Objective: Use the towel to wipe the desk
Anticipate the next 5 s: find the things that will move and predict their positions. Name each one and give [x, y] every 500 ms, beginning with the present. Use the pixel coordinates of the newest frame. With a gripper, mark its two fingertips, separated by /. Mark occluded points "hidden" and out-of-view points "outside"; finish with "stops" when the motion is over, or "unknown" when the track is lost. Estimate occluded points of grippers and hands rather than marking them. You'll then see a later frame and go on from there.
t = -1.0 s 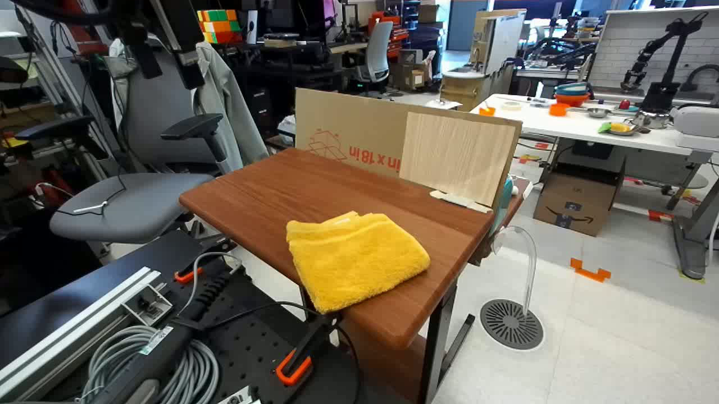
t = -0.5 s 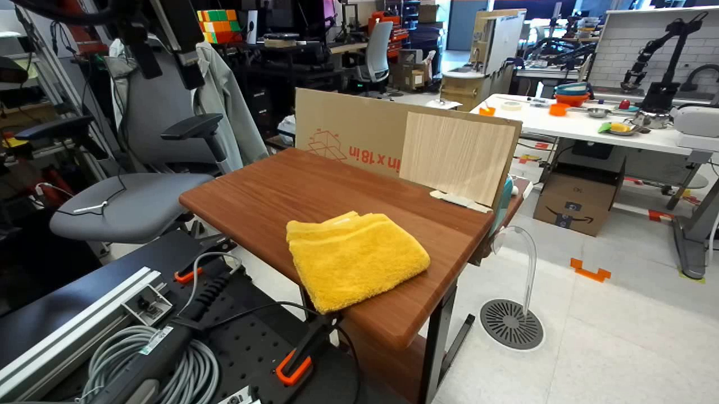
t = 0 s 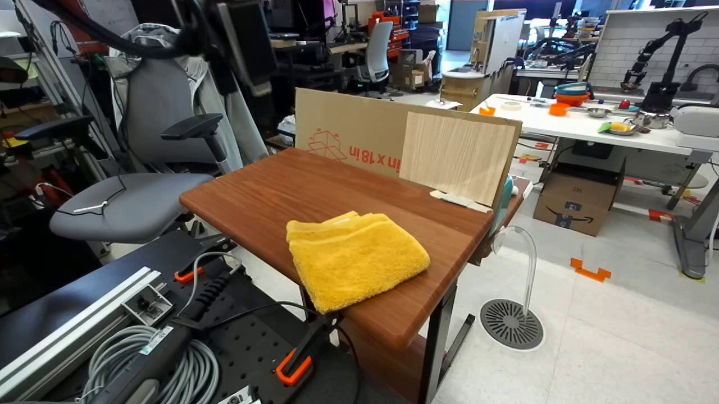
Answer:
folded yellow towel: [354, 258] [354, 258] [354, 258] [354, 258] [364, 264] [384, 276] [404, 288] [405, 272] [384, 226] [357, 185] [311, 172]
gripper: [263, 115]/[231, 94] [361, 205]/[339, 158] [361, 215]/[337, 174] [322, 226]/[307, 189] [322, 270]/[311, 230] [318, 294]/[309, 251] [356, 317]/[347, 265] [368, 303]/[357, 254] [355, 253]/[344, 219] [338, 202]/[330, 178] [294, 191]/[283, 171]

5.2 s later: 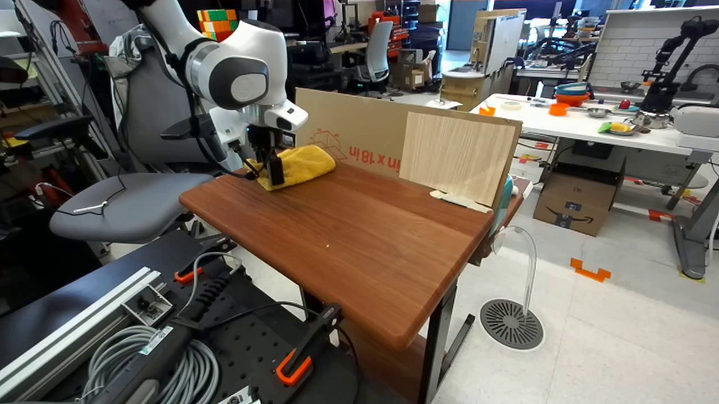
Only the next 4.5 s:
folded yellow towel: [292, 166] [270, 176] [288, 198] [338, 217] [389, 220] [406, 221] [392, 216] [331, 205] [287, 193] [267, 183]
gripper: [273, 189]/[262, 169] [250, 199]/[238, 179] [263, 224]/[253, 200] [307, 240]/[302, 210] [353, 239]/[351, 209] [381, 241]/[382, 210] [364, 234]/[363, 205] [299, 234]/[293, 209] [263, 221]/[250, 200] [254, 178]/[238, 161]

